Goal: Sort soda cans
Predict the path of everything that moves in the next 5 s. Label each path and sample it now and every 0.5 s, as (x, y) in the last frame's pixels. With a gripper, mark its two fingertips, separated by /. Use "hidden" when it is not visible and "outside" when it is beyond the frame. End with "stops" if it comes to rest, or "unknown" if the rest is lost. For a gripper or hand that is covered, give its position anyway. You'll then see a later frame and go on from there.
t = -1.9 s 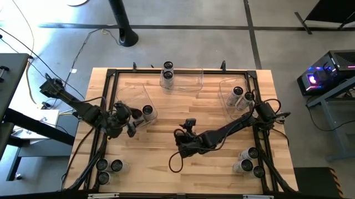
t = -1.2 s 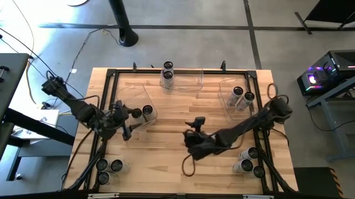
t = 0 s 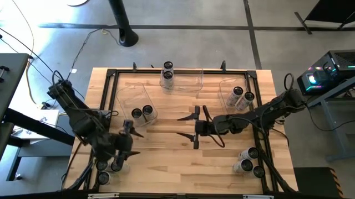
robot's left gripper: (144, 138)/(141, 152) (136, 141)/(136, 156) (114, 149)/(120, 161) (114, 157)/(122, 168) (115, 159)/(123, 169) (115, 159)/(121, 170) (119, 158)/(124, 167) (143, 134)/(150, 141) (154, 123)/(160, 131) (155, 121)/(161, 129) (157, 122)/(163, 130)
robot's right gripper: (176, 132)/(177, 121) (176, 130)/(176, 118) (177, 126)/(174, 115) (176, 126)/(173, 115) (175, 127)/(171, 116) (175, 127)/(171, 116) (175, 127)/(171, 116) (175, 128)/(172, 118) (172, 133)/(170, 124) (166, 133)/(164, 124) (165, 131)/(164, 121)

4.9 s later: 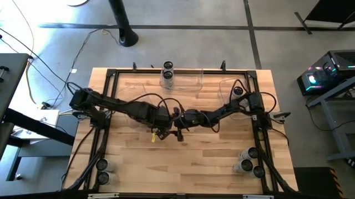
robot's left gripper: (157, 121)/(163, 129) (158, 122)/(164, 131) (158, 122)/(164, 131) (160, 123)/(166, 132) (160, 122)/(166, 131) (164, 122)/(169, 132) (156, 123)/(163, 135) (152, 135)/(158, 146) (151, 127)/(157, 137) stops
robot's right gripper: (164, 130)/(164, 121) (167, 130)/(167, 121) (172, 128)/(171, 119) (172, 127)/(172, 118) (172, 126)/(172, 117) (175, 123)/(175, 114) (179, 120)/(179, 110) (175, 135)/(173, 125) (164, 135)/(163, 124) (165, 139)/(163, 127) (164, 138)/(163, 125)

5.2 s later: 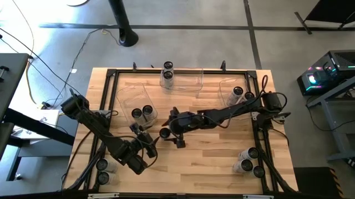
silver soda can: (165, 135) (169, 133) (198, 118) (227, 103) (236, 103) (242, 105) (243, 108) (242, 110) stops
robot's right gripper: (164, 140)/(162, 127) (163, 139)/(162, 130) (184, 122)/(187, 111) (225, 102)/(232, 95) (234, 102)/(242, 95) (241, 104)/(248, 99) (240, 107)/(248, 102) (238, 107)/(246, 102) (237, 109)/(244, 104) stops

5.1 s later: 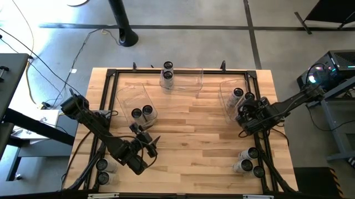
robot's left gripper: (153, 126)/(160, 136) (154, 125)/(160, 135) (151, 121)/(157, 132) (116, 143)/(121, 154) (100, 151)/(108, 161) (90, 154)/(98, 164) (98, 156)/(106, 165) (99, 156)/(107, 165) (99, 158)/(107, 167) (98, 159)/(104, 168) (118, 147)/(122, 156)
robot's right gripper: (239, 110)/(248, 103) (228, 109)/(236, 102) (196, 128)/(200, 117) (186, 127)/(191, 116) (184, 127)/(188, 116) (182, 126)/(185, 115) (181, 127)/(184, 116) (181, 128)/(184, 116) (181, 129)/(184, 117) (181, 129)/(184, 117) (185, 128)/(187, 117)

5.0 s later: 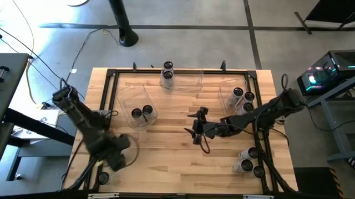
silver soda can: hidden (158, 137) (164, 133) (165, 132) (166, 130) (181, 121) (185, 120) (186, 122) (186, 112) (184, 94) (183, 77)
robot's left gripper: (118, 147)/(122, 156) (152, 133)/(157, 140) (158, 123)/(163, 131) (159, 122)/(164, 130) (159, 124)/(163, 133) (153, 121)/(158, 132) (157, 128)/(162, 140) (157, 128)/(162, 140) (157, 129)/(162, 140) (157, 129)/(162, 140) (156, 133)/(161, 145)
robot's right gripper: (185, 128)/(187, 117) (195, 133)/(198, 121) (176, 138)/(177, 127) (163, 135)/(164, 124) (158, 133)/(158, 124) (178, 123)/(179, 115) (179, 125)/(181, 115) (179, 124)/(182, 113) (184, 122)/(188, 112) (181, 120)/(184, 111) (180, 75)/(185, 68)

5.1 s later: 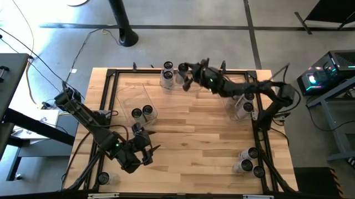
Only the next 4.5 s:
robot's left gripper: (156, 132)/(161, 145) (156, 132)/(161, 144) (156, 132)/(161, 144) (155, 132)/(160, 144) (156, 132)/(161, 144) (160, 127)/(164, 139) (163, 127)/(166, 138) (162, 130)/(165, 142) stops
robot's right gripper: (179, 70)/(185, 64) (176, 69)/(181, 64) (175, 72)/(181, 64) (179, 70)/(186, 60) (193, 120)/(193, 106) (214, 160)/(216, 146) (237, 175)/(246, 164) (240, 174)/(250, 165) (244, 171)/(254, 162) (242, 169)/(251, 159)

